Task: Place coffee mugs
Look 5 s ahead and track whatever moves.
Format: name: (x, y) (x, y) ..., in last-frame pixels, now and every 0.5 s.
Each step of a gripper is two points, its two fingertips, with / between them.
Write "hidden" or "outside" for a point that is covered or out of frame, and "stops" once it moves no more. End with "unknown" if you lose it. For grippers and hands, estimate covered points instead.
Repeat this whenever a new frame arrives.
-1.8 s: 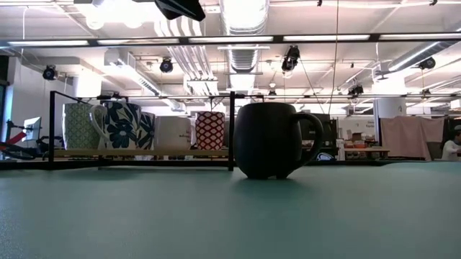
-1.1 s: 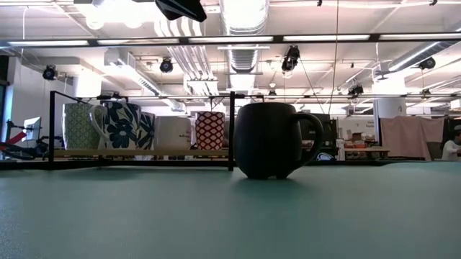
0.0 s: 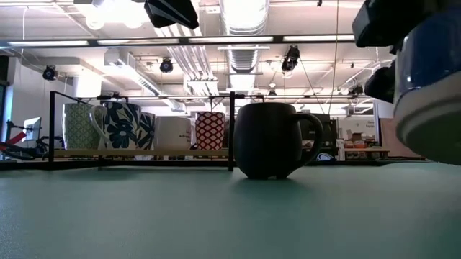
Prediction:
black round mug: (274, 140) (274, 140) (274, 140) (274, 140) (274, 140) (274, 140) (274, 140) (274, 140) (270, 140) (247, 140) (215, 128)
glossy blue mug with beige base: (445, 89) (421, 102) (399, 113) (386, 121) (372, 129) (362, 135) stops
robot's left gripper: (195, 26)/(194, 22) (194, 27)/(193, 23) (191, 33)/(191, 29) (193, 42)/(193, 40) (195, 43)/(195, 41) (217, 67)/(216, 67) (238, 88)/(235, 91) (255, 104)/(251, 108) (255, 112)/(253, 113) (234, 115)/(234, 115) (202, 103)/(202, 103)
robot's right gripper: (427, 114)/(427, 115) (393, 139)/(391, 140) (329, 129)/(327, 130) (311, 121)/(309, 123) (316, 75)/(307, 84) (334, 59)/(328, 66) (350, 67)/(344, 73) (365, 68)/(358, 74) (365, 60)/(358, 67) stops

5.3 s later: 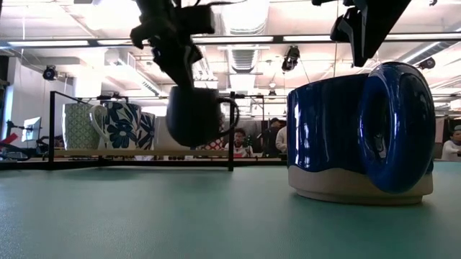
black round mug: (200, 117) (193, 121) (201, 120) (212, 116) (213, 119) (214, 123) (215, 126) stops
robot's left gripper: (193, 94)/(193, 94) (192, 101)/(192, 101) (202, 101)/(202, 101) (212, 96)/(212, 96) (212, 101)/(212, 101) (214, 105)/(214, 105) (216, 108)/(217, 107) (212, 107)/(213, 107) (211, 82)/(212, 80) (200, 58)/(200, 52) (183, 31)/(181, 23)
robot's right gripper: (365, 60)/(358, 67) (364, 60)/(357, 67) (364, 60)/(357, 67) (364, 60)/(357, 67) (365, 61)/(358, 67) (364, 62)/(358, 68) (366, 65)/(360, 71) (367, 65)/(360, 72) (365, 65)/(359, 72) (374, 72)/(370, 82) (365, 112)/(364, 120)

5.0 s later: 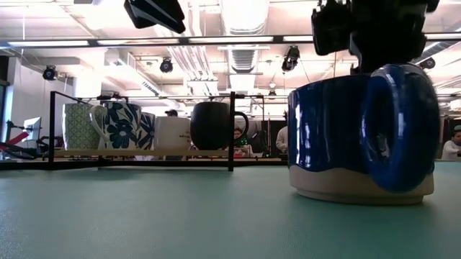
glossy blue mug with beige base: (364, 136) (373, 115) (280, 105) (232, 119) (213, 141) (208, 142) (209, 144) (206, 148) (205, 148) (205, 148) (199, 147)
robot's left gripper: (182, 30)/(181, 22) (167, 20)/(165, 10) (156, 39)/(155, 32) (160, 43)/(160, 38) (156, 46)/(156, 42) (147, 65)/(146, 62) (147, 66)/(145, 63) (150, 68)/(147, 65) (177, 86)/(171, 88) (190, 112)/(184, 116) (186, 128)/(182, 130)
robot's right gripper: (363, 115)/(363, 122) (338, 123)/(338, 125) (282, 114)/(282, 114) (246, 122)/(247, 122) (223, 134)/(223, 134) (216, 129)/(217, 129) (218, 132)/(219, 133) (215, 128)/(218, 131) (258, 115)/(260, 120) (278, 106)/(280, 111) (282, 109)/(283, 114)

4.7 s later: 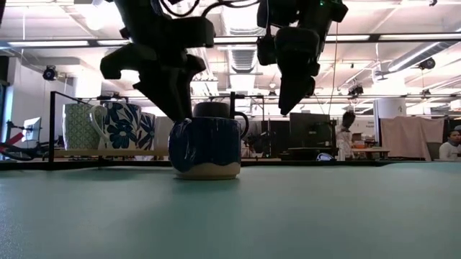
glossy blue mug with beige base: (205, 148) (195, 147) (176, 142) (170, 135) (163, 128) (164, 128) stops
robot's left gripper: (189, 120)/(183, 122) (183, 137)/(180, 138) (163, 133)/(162, 133) (156, 112)/(155, 113) (157, 117)/(156, 117) (162, 120)/(162, 120) (165, 122)/(164, 122) (165, 122)/(164, 122) (164, 122)/(163, 122) (165, 107)/(164, 108) (144, 68)/(145, 66)
robot's right gripper: (280, 108)/(282, 114) (284, 110)/(285, 115) (285, 110)/(286, 115) (286, 111)/(286, 115) (288, 112)/(289, 116) (289, 112)/(289, 116) (289, 112)/(289, 116) (289, 112)/(289, 116) (289, 112)/(289, 116) (294, 110)/(293, 114) (304, 90)/(303, 95)

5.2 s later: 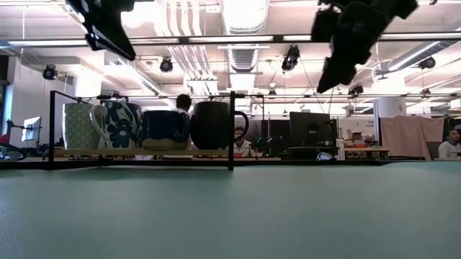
robot's left gripper: (135, 61)/(135, 59) (138, 55)/(137, 51) (140, 67)/(139, 63) (142, 72)/(141, 68) (146, 93)/(145, 89) (137, 112)/(135, 109) (130, 113)/(128, 111) (126, 93)/(125, 92) (123, 73)/(122, 72) stops
robot's right gripper: (317, 87)/(316, 92) (340, 87)/(339, 93) (344, 105)/(345, 111) (344, 114)/(346, 117) stops

